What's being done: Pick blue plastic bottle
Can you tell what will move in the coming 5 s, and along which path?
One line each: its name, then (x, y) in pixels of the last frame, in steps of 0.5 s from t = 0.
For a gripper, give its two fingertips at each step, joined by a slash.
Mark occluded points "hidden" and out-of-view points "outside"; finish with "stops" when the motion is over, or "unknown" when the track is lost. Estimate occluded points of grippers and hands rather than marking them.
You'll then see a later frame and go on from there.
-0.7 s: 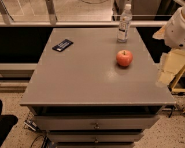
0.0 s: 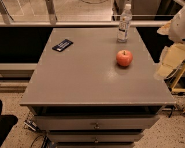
robot gripper: (157, 78)/(157, 71) (151, 60)/(151, 55) (145, 42)/(145, 38) (141, 28)/(142, 25) (138, 27)/(139, 23) (132, 26)/(133, 22) (121, 24)/(124, 21) (117, 26)/(120, 22) (114, 27)/(117, 23) (112, 28)/(115, 24) (112, 27)/(115, 23)

